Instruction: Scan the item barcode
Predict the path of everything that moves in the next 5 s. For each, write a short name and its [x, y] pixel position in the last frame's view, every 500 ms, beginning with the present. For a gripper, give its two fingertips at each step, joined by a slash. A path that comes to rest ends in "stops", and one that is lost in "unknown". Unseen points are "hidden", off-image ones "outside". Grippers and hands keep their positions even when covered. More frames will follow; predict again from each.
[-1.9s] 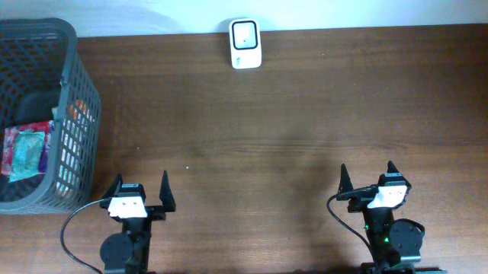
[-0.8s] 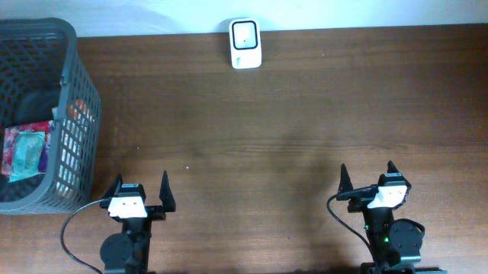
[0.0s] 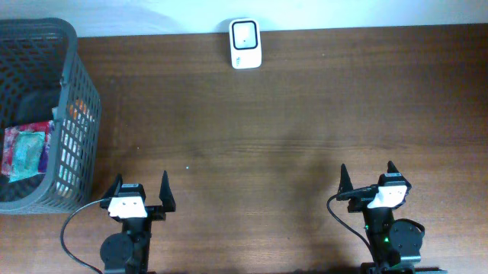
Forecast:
left gripper: [120, 174]/[165, 170] [124, 159]/[175, 169] [131, 122]/[183, 143] [149, 79]/[190, 115] [154, 60]/[192, 102] [151, 53]/[190, 95] [142, 43]/[184, 82] [133, 27]/[171, 69] [126, 9]/[154, 58] outside [34, 126]/[47, 133]

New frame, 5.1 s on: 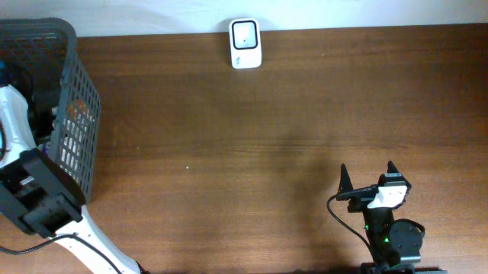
teal wipes pouch: hidden [32, 152] [17, 38] [206, 67] [247, 113] [250, 112] stops
left gripper: [34, 126]/[47, 133] [21, 141]/[40, 141] [0, 34]/[5, 43] [207, 42]/[209, 64] [244, 105]/[258, 105] [164, 57]/[184, 71] [85, 10]/[111, 37] outside outside outside [0, 126]/[17, 116]

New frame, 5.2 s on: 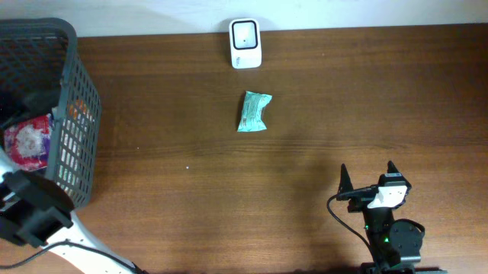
red and purple packet: [28, 145] [28, 145] [28, 145] [20, 112] [76, 57] [183, 58] [200, 82] [216, 106] [220, 111] stops
small green tissue pack: [60, 119] [60, 119] [59, 120] [55, 124] [52, 128] [52, 128] [52, 128] [52, 128] hidden hidden [52, 128]
left gripper: [0, 126]/[17, 116] [20, 130]/[37, 126] [28, 135]/[43, 136] [21, 137]/[35, 142] outside [183, 25]/[189, 63] [203, 21]/[208, 61] [223, 18]/[227, 58] [92, 7]/[120, 49] outside outside

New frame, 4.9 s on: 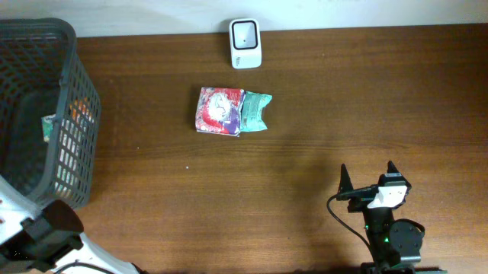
white tube with gold cap: [70, 158] [70, 158] [61, 152] [45, 123] [48, 72] [161, 62] [260, 85] [295, 112] [290, 115] stops
left gripper: outside [42, 113]/[53, 131] [48, 131]/[52, 152] [41, 103]/[53, 122] [43, 59]/[60, 69] [154, 50]/[171, 64] [253, 71]/[266, 86] [289, 106]/[306, 107] [260, 87]/[281, 94] [130, 0]/[143, 40] outside

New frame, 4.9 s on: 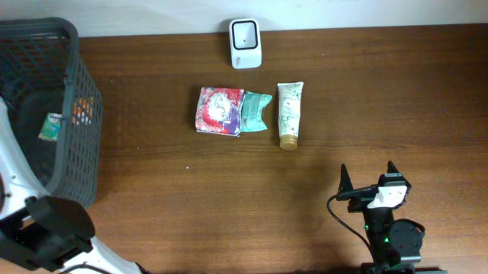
small green tissue pack: [50, 127] [50, 127] hidden hidden hidden [185, 70] hidden [188, 116] stops
left gripper: outside [45, 119]/[59, 122] [27, 110]/[43, 114] [0, 80]/[15, 90] [91, 78]/[106, 86] [181, 76]/[197, 82] [178, 111]/[200, 109] [150, 78]/[174, 81] [43, 9]/[66, 29] [50, 55]/[62, 76] [55, 92]/[58, 114]

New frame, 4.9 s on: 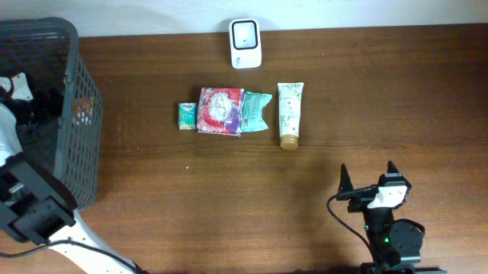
small orange tissue pack: [82, 111] hidden hidden hidden [160, 70] [167, 111] [171, 116] stops
left gripper: [55, 91]/[58, 114] [55, 94]/[58, 115] [55, 96]/[58, 116] [106, 69]/[114, 91] [150, 62]/[164, 79] [159, 109]/[179, 109] [157, 103]/[178, 107] [135, 48]/[155, 74] [80, 29]/[102, 65] [17, 49]/[42, 81] [18, 49]/[42, 81]
right gripper: [343, 164]/[390, 161] [343, 164]/[390, 161] [343, 164]/[390, 161] [343, 164]/[390, 161] [343, 164]/[390, 161] [343, 164]/[390, 161] [343, 164]/[390, 161] [343, 164]/[390, 161] [343, 164]/[390, 161] [335, 150]/[383, 141] [316, 117]/[365, 91]

